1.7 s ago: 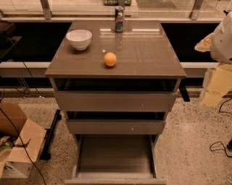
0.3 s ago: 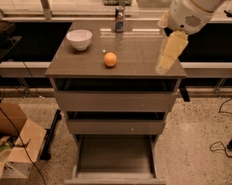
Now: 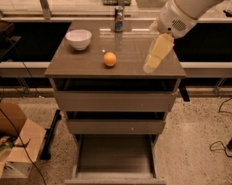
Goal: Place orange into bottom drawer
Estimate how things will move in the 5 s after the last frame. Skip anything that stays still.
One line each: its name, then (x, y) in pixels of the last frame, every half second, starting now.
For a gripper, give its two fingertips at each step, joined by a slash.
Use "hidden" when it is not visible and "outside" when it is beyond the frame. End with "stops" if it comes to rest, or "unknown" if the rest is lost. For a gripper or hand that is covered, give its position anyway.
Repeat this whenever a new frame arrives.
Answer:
orange: (110, 59) (110, 59) (110, 59) (110, 59) (110, 59) (110, 59) (110, 59) (110, 59) (110, 58) (116, 57) (122, 69)
robot gripper: (147, 71)/(150, 29) (135, 70)/(142, 35) (129, 71)/(138, 40) (126, 73)/(136, 45) (120, 72)/(130, 48) (113, 69)/(123, 49) (106, 69)/(114, 51) (101, 68)/(108, 54) (103, 63)/(105, 57) (107, 62)/(110, 56) (113, 75)/(115, 67)

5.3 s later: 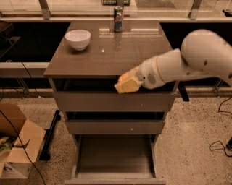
orange: (126, 82) (129, 109) (133, 132) (133, 133) (129, 138) (127, 144) (127, 148) (126, 150) (125, 151) (122, 152) (120, 154)
robot gripper: (116, 87)/(119, 79) (120, 114)/(122, 106) (125, 134)/(127, 129) (124, 136)/(127, 131) (121, 140)/(124, 135) (120, 146)/(122, 142) (119, 151)/(121, 146) (120, 152)/(121, 148) (118, 153)/(120, 149) (115, 154)/(118, 150) (114, 156)/(116, 152)

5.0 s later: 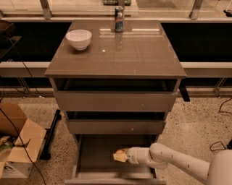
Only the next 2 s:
orange: (120, 154) hidden (121, 155) (118, 159) (116, 163)
robot gripper: (114, 156)/(116, 152) (115, 157)/(117, 153) (116, 157)/(117, 154) (112, 161)/(114, 157) (111, 165)/(112, 162)

